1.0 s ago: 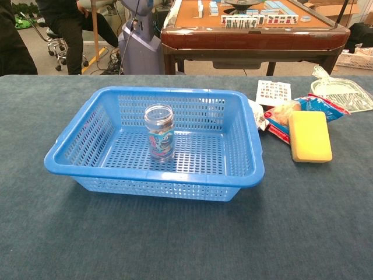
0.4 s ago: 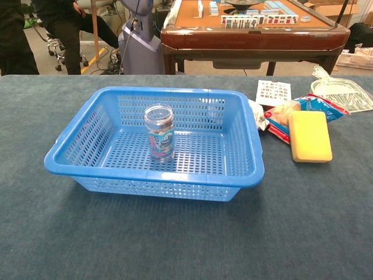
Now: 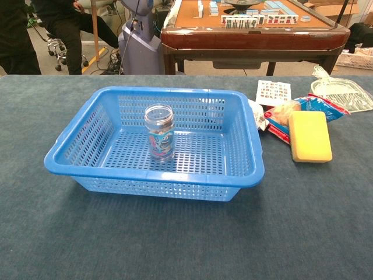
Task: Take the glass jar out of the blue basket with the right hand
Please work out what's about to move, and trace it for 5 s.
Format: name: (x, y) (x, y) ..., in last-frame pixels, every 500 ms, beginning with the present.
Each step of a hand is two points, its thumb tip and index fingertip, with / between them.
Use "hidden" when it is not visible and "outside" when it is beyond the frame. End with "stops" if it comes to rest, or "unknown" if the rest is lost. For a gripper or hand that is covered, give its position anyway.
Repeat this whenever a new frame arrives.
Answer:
clear glass jar with blue and pink label: (160, 133) (160, 133) (160, 133) (160, 133) (160, 133) (160, 130) (170, 87) (264, 63) (314, 113) (304, 160) (300, 168)
five-fingered robot hand: outside (351, 116)/(297, 58) (235, 123)/(177, 64) (191, 134)/(145, 83) (164, 134)/(133, 90) (155, 132)/(143, 117) (165, 88)/(152, 73) (265, 60)/(245, 46) (317, 112)/(295, 96) (324, 156)/(290, 118) (357, 126)/(332, 78)

